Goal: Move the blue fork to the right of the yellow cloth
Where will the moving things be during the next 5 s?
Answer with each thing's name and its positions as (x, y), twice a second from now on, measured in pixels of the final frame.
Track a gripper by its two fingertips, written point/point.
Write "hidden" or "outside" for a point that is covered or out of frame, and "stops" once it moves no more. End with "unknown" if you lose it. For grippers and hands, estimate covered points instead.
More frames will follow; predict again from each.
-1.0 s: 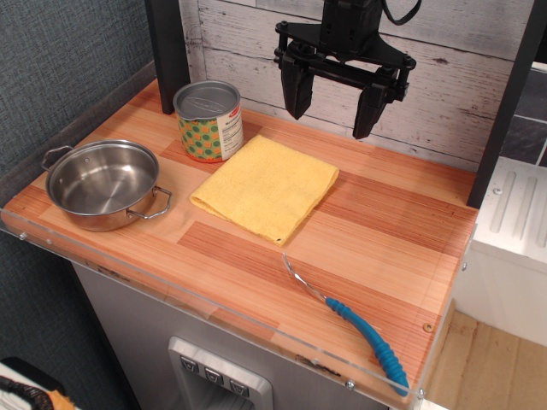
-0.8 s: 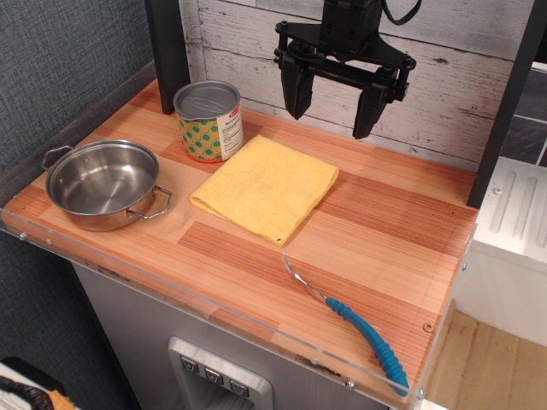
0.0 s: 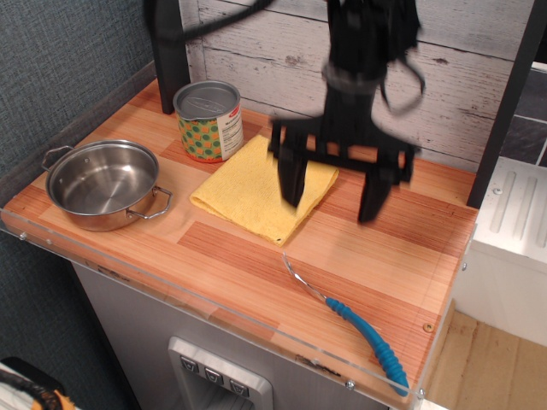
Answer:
blue-handled fork: (362, 331) (362, 331) (362, 331) (363, 329) (369, 319) (362, 291) (366, 237) (385, 227) (404, 217) (409, 240) (408, 258)
black robot gripper: (292, 207)/(365, 223) (300, 284)/(376, 283) (315, 326)/(388, 311) (336, 342)/(396, 321) (364, 340)/(385, 331) (355, 314)/(379, 307) (354, 259)/(379, 259) (374, 247)/(399, 250) (395, 236)/(420, 241) (401, 259)/(425, 263) (399, 274)/(425, 278)

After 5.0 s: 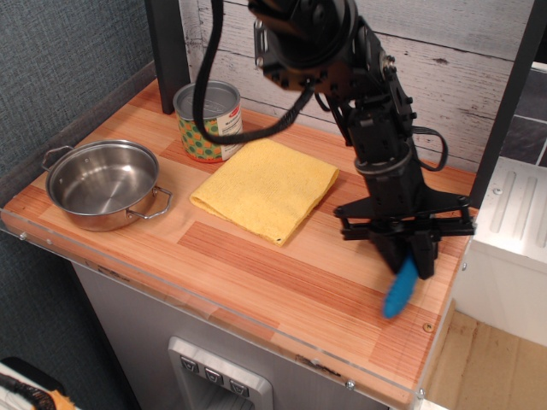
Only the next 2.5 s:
blue-handled fork: (408, 258) (393, 258) stops
black robot gripper: (399, 274)/(425, 278) (368, 252)/(420, 261) (355, 223)/(422, 242) (303, 168)/(357, 199) (217, 108)/(264, 137) (156, 83)/(203, 108)

